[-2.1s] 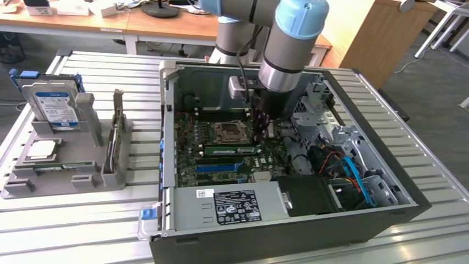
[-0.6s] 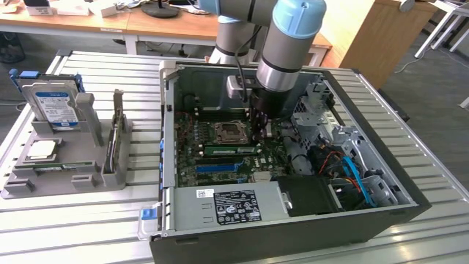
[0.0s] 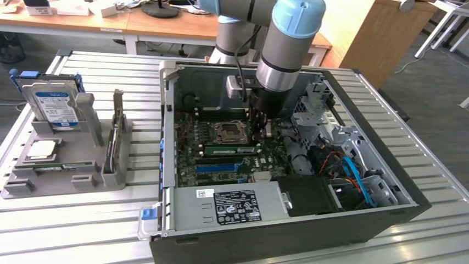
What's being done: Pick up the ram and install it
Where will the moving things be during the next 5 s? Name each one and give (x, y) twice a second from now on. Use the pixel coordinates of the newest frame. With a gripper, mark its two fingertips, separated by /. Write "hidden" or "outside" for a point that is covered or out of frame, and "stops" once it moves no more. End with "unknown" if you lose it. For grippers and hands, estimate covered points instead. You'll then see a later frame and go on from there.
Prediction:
black robot gripper: (254, 143)/(255, 141) (254, 142)/(255, 140) (254, 142)/(255, 140) (254, 142)/(255, 139) (252, 142)/(253, 139) (250, 142)/(252, 139) (248, 142)/(250, 139) (246, 142)/(247, 139) (245, 142)/(246, 139) stops

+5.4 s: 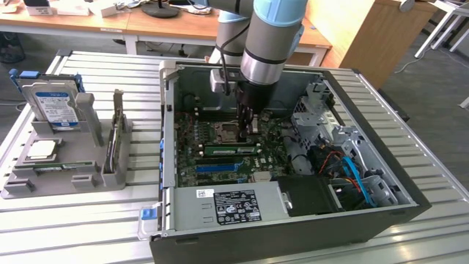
black robot gripper: (241, 142)/(243, 139) (236, 142)/(237, 139) (232, 142)/(233, 140) (228, 142)/(229, 140) (225, 142)/(227, 140) stops

